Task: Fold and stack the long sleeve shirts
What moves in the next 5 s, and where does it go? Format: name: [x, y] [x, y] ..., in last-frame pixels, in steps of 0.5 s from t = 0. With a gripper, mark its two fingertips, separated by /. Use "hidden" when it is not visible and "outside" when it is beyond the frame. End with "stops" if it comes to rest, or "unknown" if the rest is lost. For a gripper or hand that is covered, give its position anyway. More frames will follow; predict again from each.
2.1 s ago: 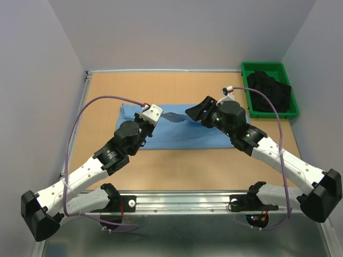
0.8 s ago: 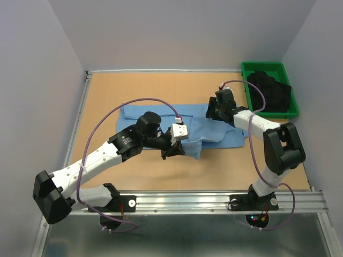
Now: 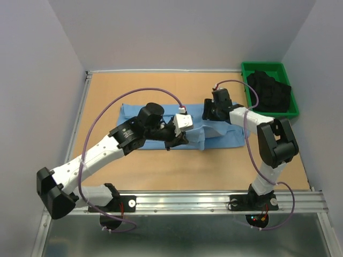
robot's left gripper: [188, 141]/[188, 141] [181, 114]/[181, 114] [163, 108]/[163, 108] [164, 98]/[164, 98] [169, 98]/[169, 98] [168, 98]/[168, 98] [163, 112]/[163, 112] [165, 111]/[165, 111] [166, 113]/[166, 113] stops
robot's right gripper: [203, 116]/[212, 117] [216, 101]/[230, 103] [211, 113]/[224, 113] [199, 121]/[209, 120] [180, 129]/[188, 127] [168, 138]/[177, 134] [199, 122]/[210, 121] [226, 119]/[233, 122] [227, 117]/[232, 120] [228, 111]/[228, 111] [230, 106]/[230, 106]

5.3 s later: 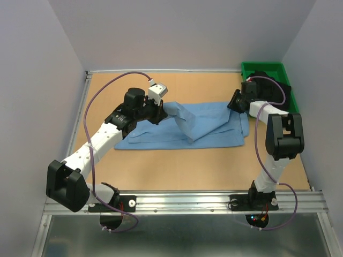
robot's left gripper: [167, 115]/[167, 115] [167, 113]/[167, 113] [160, 117]/[160, 117] [148, 110]/[152, 111] [137, 113]/[150, 112] [141, 120]/[150, 116] [143, 120]/[151, 116] [144, 121]/[150, 118] [148, 117]/[148, 117] [145, 101]/[145, 101] [148, 102]/[148, 102]
robot's right gripper: [228, 106]/[233, 108] [223, 97]/[234, 101] [209, 114]/[219, 117] [203, 119]/[214, 120] [195, 130]/[205, 129] [193, 133]/[203, 131] [193, 133]/[203, 131] [193, 133]/[203, 131] [191, 135]/[201, 132] [184, 140]/[191, 137] [181, 135]/[186, 133]

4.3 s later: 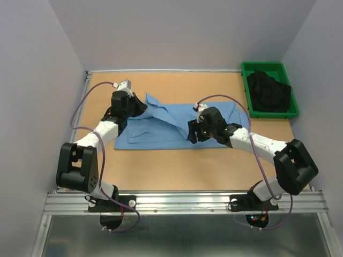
robot's left gripper: [146, 106]/[146, 106] [147, 103]/[147, 103] [149, 98]/[149, 98] [158, 85]/[158, 85] [170, 89]/[170, 89] [182, 102]/[182, 102] [178, 101]/[178, 101] [156, 93]/[156, 93] [145, 109]/[145, 109] [143, 98]/[143, 98] [134, 111]/[136, 111]
robot's right gripper: [187, 138]/[196, 135] [181, 135]/[188, 132] [181, 133]/[181, 133] [180, 128]/[180, 128] [178, 121]/[182, 124] [169, 128]/[178, 130] [172, 129]/[182, 130] [188, 127]/[201, 127] [206, 128]/[220, 129] [208, 122]/[221, 124] [207, 122]/[221, 124]

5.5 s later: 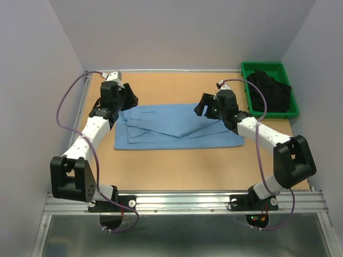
light blue long sleeve shirt: [181, 126] [181, 126] [193, 121] [197, 119] [190, 123] [174, 133] stops
robot's left gripper: [130, 101]/[138, 99] [145, 115]/[149, 114] [141, 118]/[145, 116] [139, 117]/[144, 114] [138, 107]/[145, 104] [136, 112]/[142, 110] [168, 124]/[173, 125] [178, 140]/[178, 140] [176, 140]/[176, 140] [160, 120]/[167, 118] [134, 122]/[136, 120]
robot's right gripper: [194, 109]/[206, 111] [168, 121]/[176, 123] [202, 114]/[208, 118] [213, 109]/[219, 115] [190, 118]/[194, 120] [160, 139]/[163, 140] [182, 108]/[186, 110] [187, 121]/[192, 123] [211, 115]/[215, 119] [216, 103]/[221, 106] [216, 112]/[222, 116]

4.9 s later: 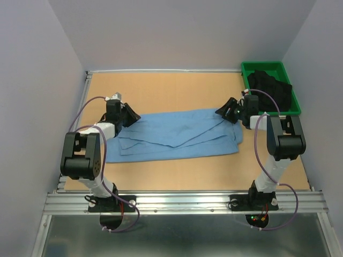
light blue long sleeve shirt: [174, 135] [174, 135] [174, 135] [174, 135] [172, 127] [174, 131] [175, 132] [179, 127] stops
robot's left gripper: [137, 119]/[140, 117] [122, 122]/[125, 119] [125, 113]/[138, 108] [134, 125]/[145, 122] [141, 138]/[151, 134] [143, 139]/[153, 136] [151, 130]/[156, 129] [159, 139]/[162, 138] [153, 136]/[164, 132] [154, 167]/[161, 164] [154, 173]/[159, 172]
robot's right gripper: [215, 112]/[221, 116] [220, 112]/[227, 116] [213, 120]/[221, 123] [217, 140]/[225, 144] [209, 99]/[217, 101] [200, 96]/[208, 97] [191, 120]/[198, 121] [193, 108]/[198, 108] [201, 110]/[212, 110] [205, 140]/[216, 144] [207, 162]/[216, 166]

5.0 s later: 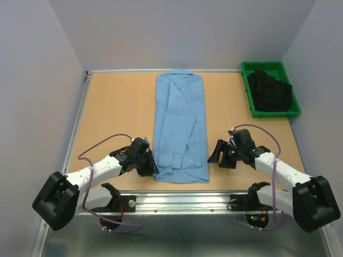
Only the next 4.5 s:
light blue long sleeve shirt: [181, 127] [181, 127] [181, 127] [182, 127] [181, 126] [180, 119] [180, 108] [181, 101] stops
robot's left gripper: [154, 173]/[159, 172] [157, 174]/[161, 172] [159, 172]/[162, 171] [161, 168]/[161, 168] [159, 166]/[159, 166] [164, 152]/[164, 152] [158, 126]/[158, 126] [163, 104]/[163, 104] [163, 104]/[165, 103] [154, 92]/[165, 87]
robot's right gripper: [207, 162]/[216, 166] [203, 167]/[212, 171] [200, 171]/[203, 173] [203, 173]/[203, 173] [206, 171]/[206, 171] [198, 148]/[198, 148] [197, 120]/[197, 120] [201, 109]/[201, 109] [198, 106]/[201, 108] [202, 88]/[210, 91]

